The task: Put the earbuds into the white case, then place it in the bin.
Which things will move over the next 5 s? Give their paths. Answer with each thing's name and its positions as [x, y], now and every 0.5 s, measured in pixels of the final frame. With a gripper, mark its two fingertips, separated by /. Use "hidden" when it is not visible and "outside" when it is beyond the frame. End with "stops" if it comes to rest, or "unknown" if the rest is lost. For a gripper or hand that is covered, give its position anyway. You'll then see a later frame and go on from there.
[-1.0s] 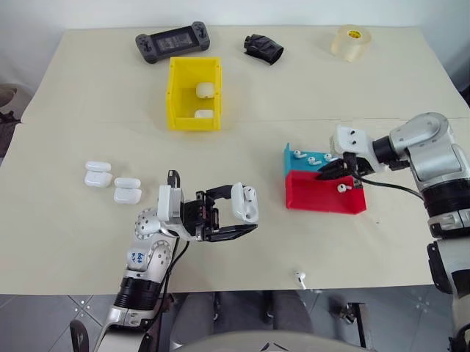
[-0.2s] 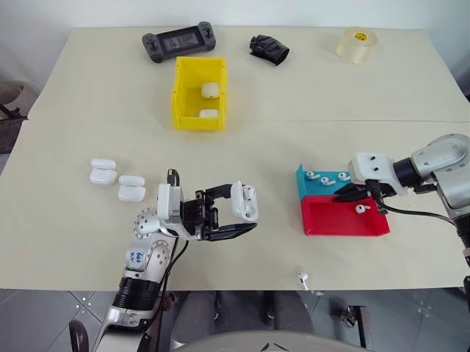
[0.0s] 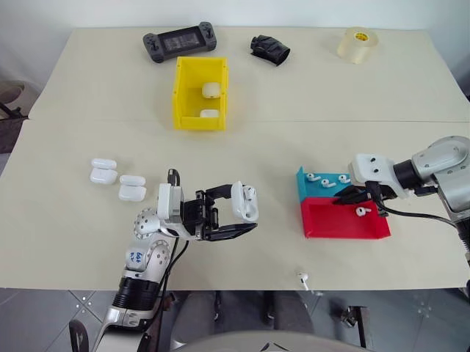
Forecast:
white earbud case: [245, 202] [246, 202] [246, 202] [248, 202] [250, 202] [248, 201] [247, 202] [246, 201] [247, 193] [249, 180] [251, 174]
white earbud: [345, 179] [344, 180] [344, 180] [344, 180] [344, 180] [344, 180] [344, 180] [344, 179] [329, 170] [305, 157] [282, 156]
left gripper: [241, 187]/[257, 225] [242, 186]/[258, 225] [242, 186]/[259, 225] [244, 186]/[260, 226] [246, 185]/[262, 225] [245, 186]/[261, 224] [243, 186]/[260, 224] [242, 186]/[259, 224] [244, 178]/[260, 216] [246, 166]/[263, 203] [248, 161]/[263, 196]
right gripper: [333, 196]/[332, 203] [330, 195]/[335, 218] [348, 184]/[351, 212] [390, 172]/[383, 208] [349, 154]/[343, 186] [340, 162]/[339, 188] [340, 169]/[341, 188] [340, 173]/[341, 184] [326, 165]/[325, 176] [302, 152]/[298, 162] [279, 151]/[274, 161]

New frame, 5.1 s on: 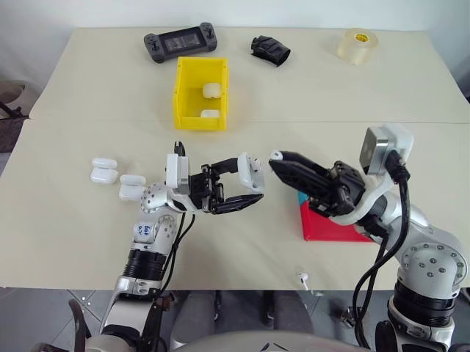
white earbud case: [251, 173] [254, 171] [256, 169] [256, 167] [253, 160] [251, 173] [244, 170] [222, 117] [199, 69] [203, 85] [208, 101]
white earbud: [277, 156] [260, 167] [266, 170] [266, 170] [260, 168] [256, 169] hidden hidden hidden hidden hidden
left gripper: [248, 160]/[264, 195] [251, 158]/[269, 193] [253, 158]/[270, 191] [253, 156]/[270, 189] [249, 148]/[265, 181] [249, 160]/[258, 191] [243, 157]/[250, 184] [215, 109]/[233, 129] [188, 66]/[214, 77] [185, 106]/[207, 128] [183, 145]/[200, 178]
right gripper: [275, 152]/[269, 161] [259, 162]/[253, 172] [265, 165]/[260, 175] [266, 167]/[260, 178] [275, 173]/[265, 190] [286, 171]/[278, 186] [277, 175]/[272, 182] [318, 171]/[303, 186] [358, 161]/[329, 188] [351, 158]/[324, 186] [344, 155]/[320, 185]

